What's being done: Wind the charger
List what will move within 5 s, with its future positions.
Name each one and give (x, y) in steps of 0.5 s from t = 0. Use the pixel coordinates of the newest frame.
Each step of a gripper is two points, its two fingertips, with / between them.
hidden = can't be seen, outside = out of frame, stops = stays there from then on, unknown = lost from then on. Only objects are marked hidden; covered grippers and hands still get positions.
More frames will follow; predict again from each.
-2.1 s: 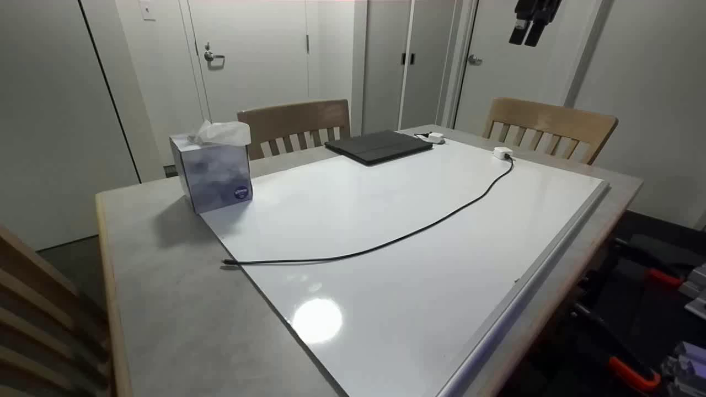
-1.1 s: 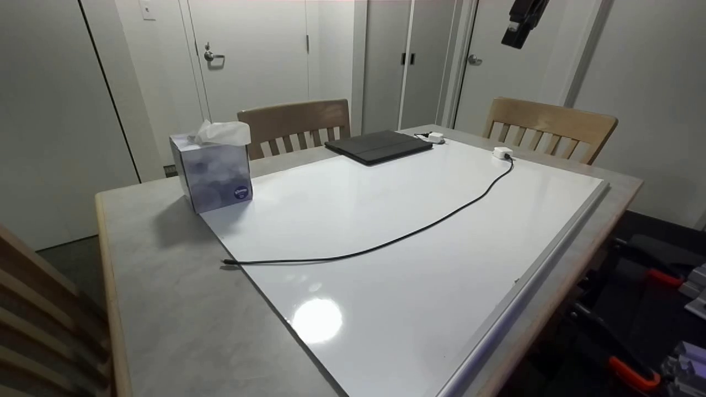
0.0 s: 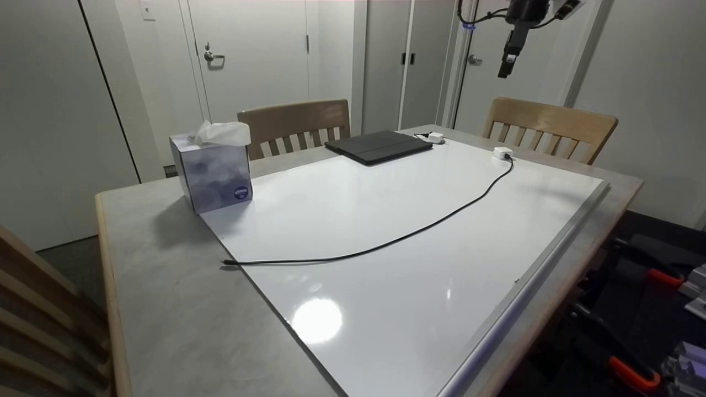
gripper: (503, 77)/(507, 75) (502, 78)/(506, 75) (494, 88)/(489, 85) (489, 89)/(474, 90) (505, 97)/(484, 99) (503, 97)/(482, 100) (511, 110)/(488, 112) (517, 117)/(494, 119) (517, 135)/(496, 138) (523, 146)/(502, 148) (522, 147)/(500, 148)

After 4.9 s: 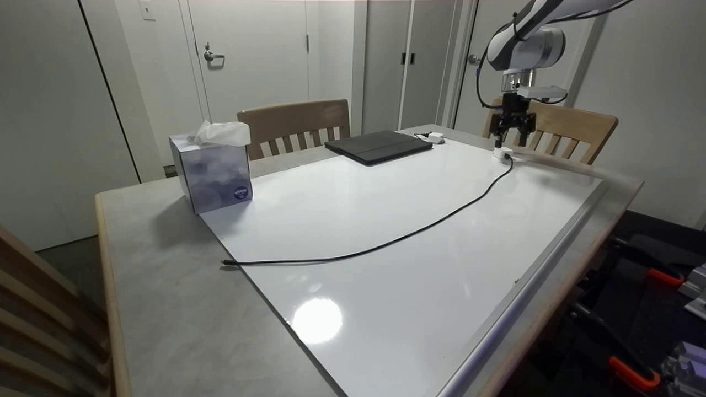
white charger block: (502, 153) (502, 153) (502, 153) (495, 153) (489, 153) (484, 153) (480, 153) (471, 152) (469, 151) (459, 152) (448, 153)
gripper: (522, 147)/(501, 149) (517, 149)/(496, 151) (513, 152)/(493, 154) (507, 154)/(496, 155) (498, 152)/(489, 154) (489, 152)/(481, 155) (483, 151)/(478, 157) (468, 151)/(469, 158) (468, 151)/(469, 158) (453, 152)/(459, 157) (448, 152)/(455, 158)

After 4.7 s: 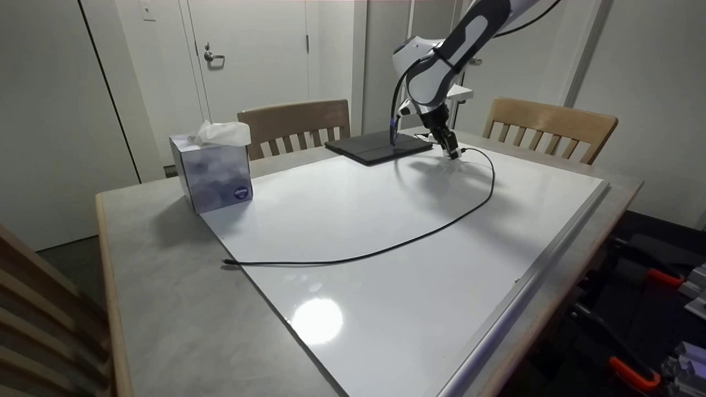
white charger block: (453, 152) (444, 153) (434, 154) (423, 158) (412, 162) (398, 166) (382, 172) (375, 174) (370, 176) (363, 180) (362, 182)
black charger cable: (386, 229) (385, 229) (383, 228) (382, 228) (381, 228) (379, 228) (375, 228) (372, 228) (368, 228) (364, 228) (362, 228)
gripper: (447, 153)/(455, 158) (446, 153)/(454, 158) (429, 156)/(441, 158) (408, 162)/(422, 164) (405, 163)/(420, 165) (389, 167)/(406, 168) (368, 176)/(385, 173) (367, 176)/(385, 173) (361, 180)/(377, 172) (351, 188)/(364, 176) (351, 188)/(365, 177)

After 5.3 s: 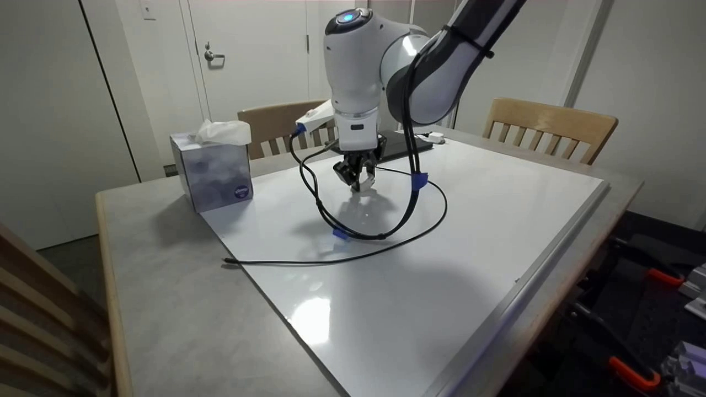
white charger block: (364, 183) (367, 185) (382, 196) (396, 205) (399, 204) stops
gripper: (355, 189)/(368, 178) (360, 190)/(370, 180) (371, 203)/(383, 194) (388, 211)/(402, 202) (393, 206)/(407, 197) (383, 207)/(407, 188) (376, 194)/(404, 175) (363, 196)/(403, 186) (349, 196)/(393, 190) (318, 207)/(365, 214) (298, 212)/(342, 227)

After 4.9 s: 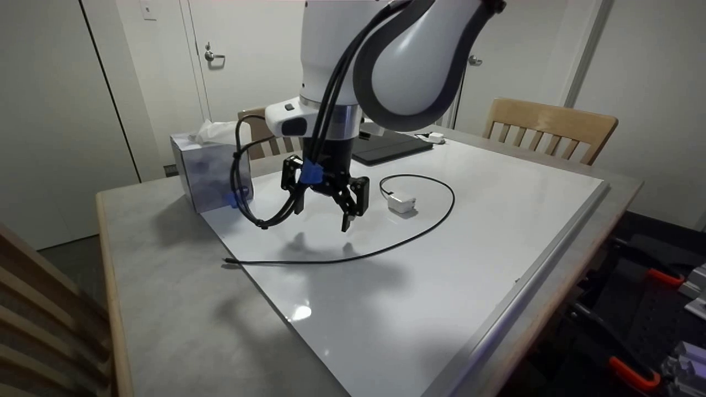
gripper: (298, 212)/(342, 228) (300, 221)/(341, 240) (285, 237)/(318, 268) (280, 238)/(306, 274) (248, 234)/(255, 278) (246, 243)/(250, 287) (244, 236)/(245, 277) (239, 246)/(238, 286) (240, 248)/(239, 288) (238, 257)/(237, 289) (234, 262)/(233, 275)

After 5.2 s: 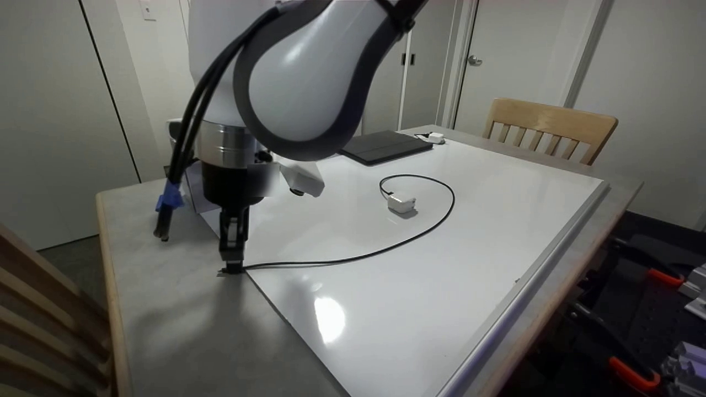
black charger cable: (365, 230) (368, 227) (371, 223) (383, 217) (384, 216) (390, 211) (394, 208) (396, 206) (397, 204) (399, 198) (400, 192)
gripper: (233, 267)/(232, 271) (229, 274)/(229, 276) (242, 247)/(241, 249) (261, 228)/(260, 230) (264, 224)/(263, 226) (284, 195)/(282, 196) (304, 185)/(302, 185) (310, 182)/(308, 182) (316, 173)/(314, 173) (333, 150)/(332, 149) (356, 146)/(354, 146)

